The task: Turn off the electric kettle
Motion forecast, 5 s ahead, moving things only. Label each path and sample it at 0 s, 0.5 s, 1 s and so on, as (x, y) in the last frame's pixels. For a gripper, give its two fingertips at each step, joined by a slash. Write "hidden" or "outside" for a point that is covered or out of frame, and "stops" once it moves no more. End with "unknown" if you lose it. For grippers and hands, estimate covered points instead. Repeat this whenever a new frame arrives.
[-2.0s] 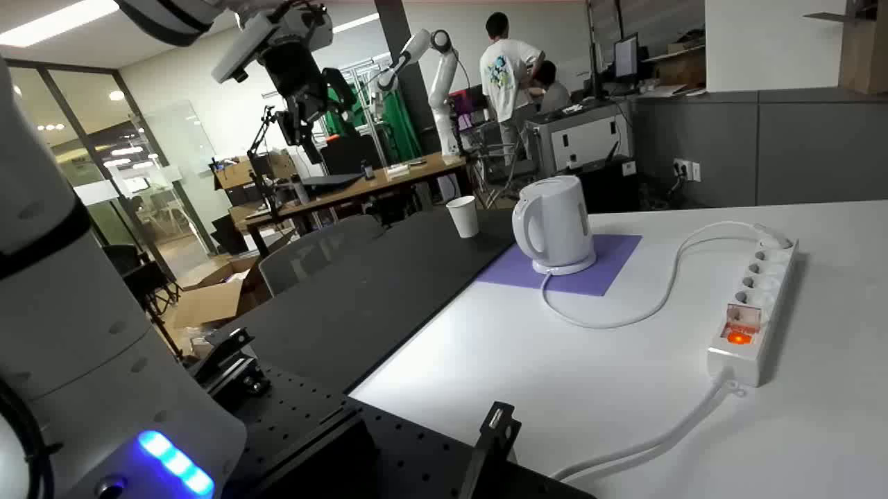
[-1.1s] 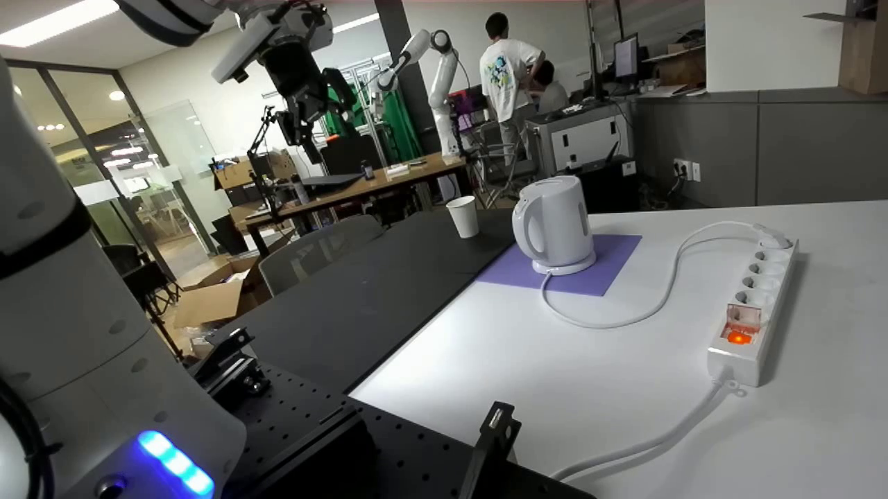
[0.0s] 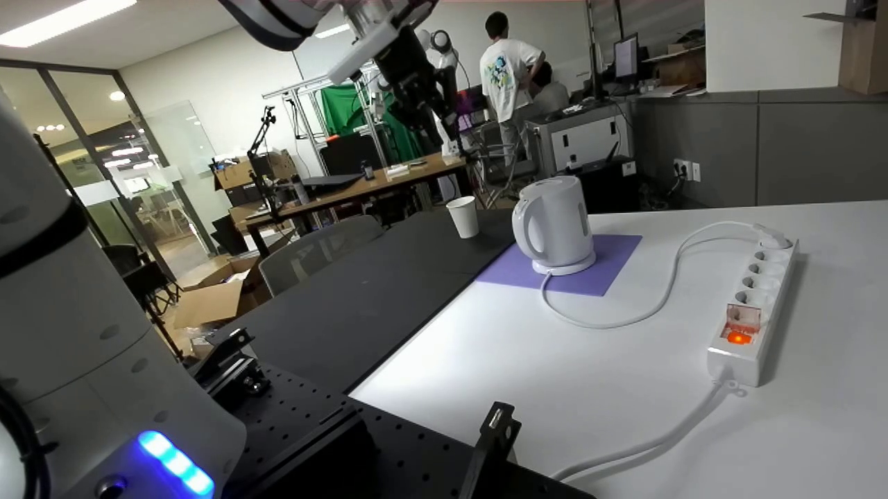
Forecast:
gripper: (455, 136)/(440, 143) (484, 152)/(483, 152) (488, 154)/(488, 154) (488, 155)/(487, 155) (500, 170)/(500, 170) (510, 193)/(510, 193) (517, 203)/(516, 203) (519, 208)/(518, 208) (518, 210)/(518, 210) (519, 220)/(518, 220) (516, 218)/(516, 218)

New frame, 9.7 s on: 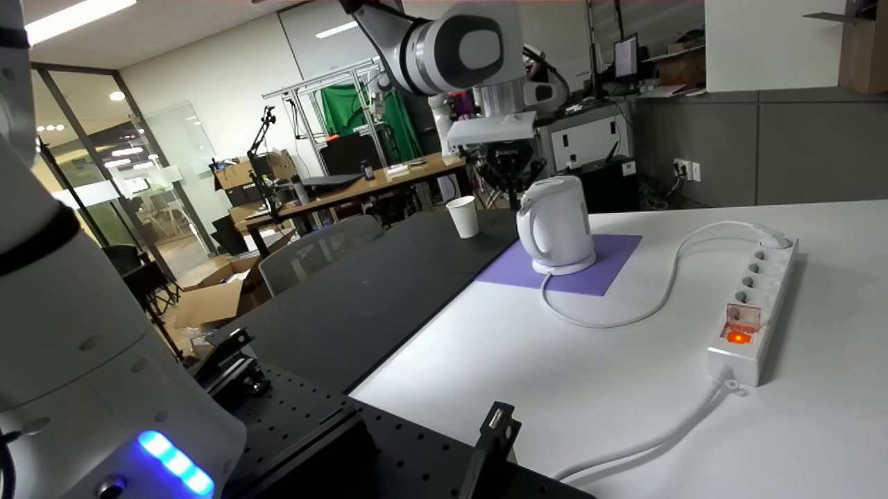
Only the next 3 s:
gripper: (517, 208)/(517, 208) (520, 207)/(520, 207) (524, 207)/(523, 207) (525, 207)/(524, 207) (524, 212)/(523, 212) (520, 251)/(520, 251) (494, 228)/(494, 228)

